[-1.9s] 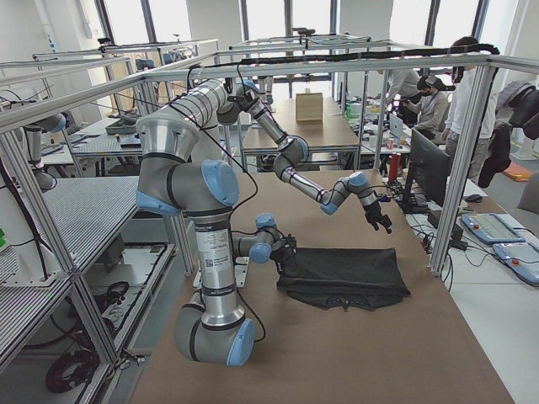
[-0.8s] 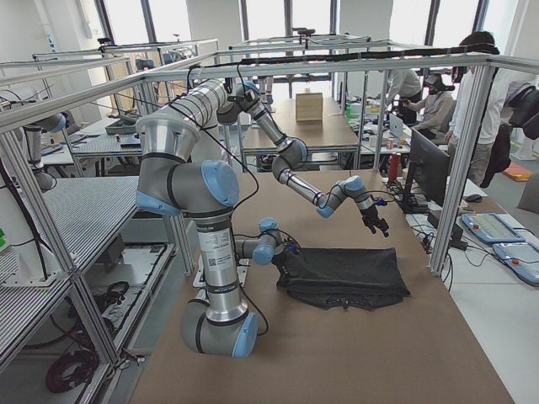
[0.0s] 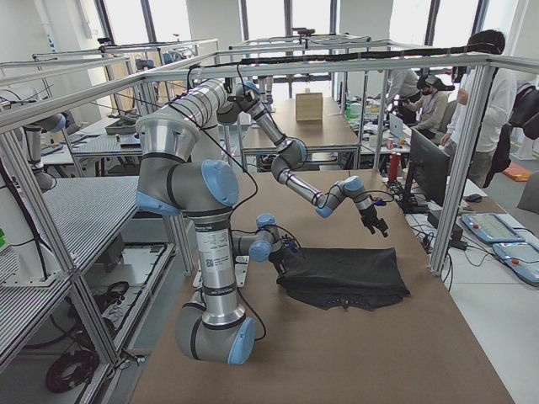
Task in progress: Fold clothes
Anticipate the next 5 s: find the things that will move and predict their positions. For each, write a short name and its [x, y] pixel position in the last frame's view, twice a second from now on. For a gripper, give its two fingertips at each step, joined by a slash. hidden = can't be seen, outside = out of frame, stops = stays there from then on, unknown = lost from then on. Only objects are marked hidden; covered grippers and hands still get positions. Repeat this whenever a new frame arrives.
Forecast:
black t-shirt: [343, 276] [335, 279] [327, 282] stops
left gripper: [283, 275]/[283, 273] [276, 284]/[276, 281] [268, 293]/[268, 290] [274, 298]/[274, 296] [288, 301]/[288, 298] [303, 305]/[303, 301] [313, 304]/[313, 300] [324, 304]/[323, 301] [339, 312]/[338, 308] [340, 313]/[339, 309] [317, 304]/[316, 299]

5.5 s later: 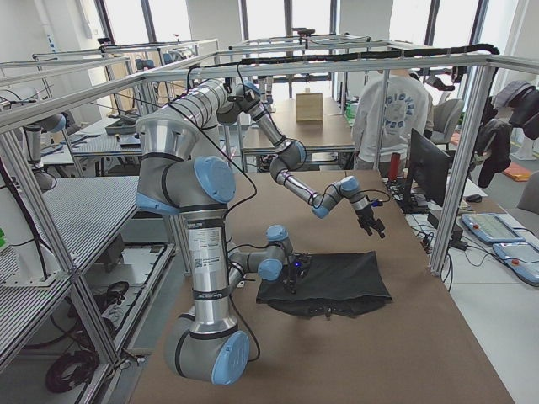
left gripper: [293, 295]/[292, 290] [281, 299]/[283, 293] [269, 304]/[273, 297] [261, 305]/[266, 299] [260, 302]/[263, 300] [260, 302]/[263, 299] [260, 301]/[263, 298] [261, 306]/[267, 300] [262, 305]/[268, 300] [262, 301]/[266, 297] [262, 296]/[265, 294]
right gripper: [371, 235]/[383, 238] [369, 236]/[382, 239] [368, 237]/[381, 239] [367, 237]/[380, 240] [367, 237]/[380, 240] [352, 238]/[364, 240] [336, 239]/[348, 239] [333, 239]/[344, 239] [329, 238]/[340, 238] [322, 238]/[332, 238] [315, 237]/[325, 238]

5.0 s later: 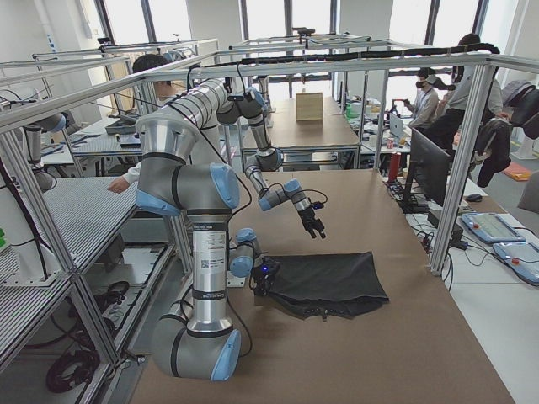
right gripper: [314, 237]/[324, 238] [290, 244]/[299, 245] [267, 250]/[276, 251] [267, 250]/[276, 251] [267, 250]/[276, 252] [267, 251]/[276, 253] [267, 253]/[275, 254] [267, 253]/[275, 254] [267, 254]/[275, 255] [266, 256]/[273, 258] [265, 256]/[270, 257]

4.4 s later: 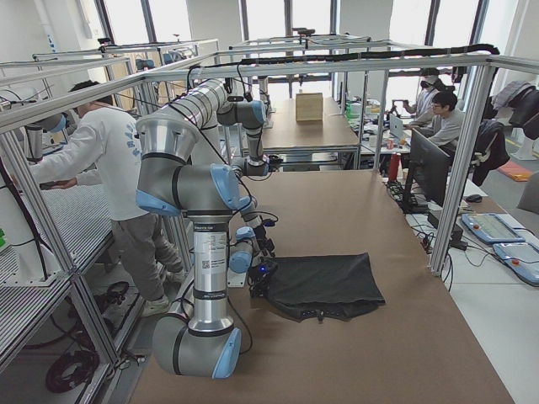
black t-shirt: [320, 285] [320, 285] [320, 285] [322, 285] [329, 283] [336, 282] [344, 280] [350, 282] [353, 283] stops
left gripper: [259, 297]/[262, 295] [260, 296]/[262, 295] [260, 296]/[263, 294] [266, 291]/[269, 289] [282, 279]/[285, 277] [307, 272]/[309, 270] [341, 273]/[344, 270] [372, 280]/[372, 277] [386, 285]/[386, 281] [390, 286]/[389, 282] [391, 290]/[391, 285]
right gripper: [266, 256]/[274, 258] [265, 256]/[271, 257] [264, 256]/[267, 257] [268, 252]/[271, 252] [284, 238]/[286, 238] [306, 231]/[308, 231] [336, 234]/[339, 234] [361, 239]/[363, 239] [368, 241]/[371, 241] [363, 241]/[366, 241] [364, 246]/[367, 246]

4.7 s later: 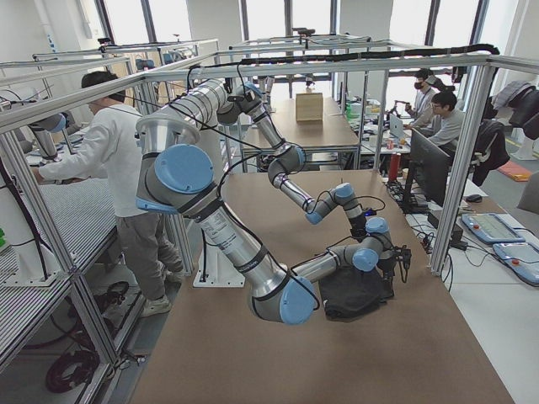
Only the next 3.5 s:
left gripper: [391, 287]/[390, 282] [392, 292]/[391, 287] [392, 296]/[392, 292] [394, 302]/[393, 295] [395, 307]/[393, 299] [424, 337]/[421, 326] outside outside
right gripper: [361, 242]/[365, 242] [365, 249]/[368, 249] [368, 256]/[372, 256] [380, 247]/[384, 248] [394, 236]/[399, 238] [393, 215]/[397, 215] [374, 192]/[379, 191] [354, 169]/[360, 166]

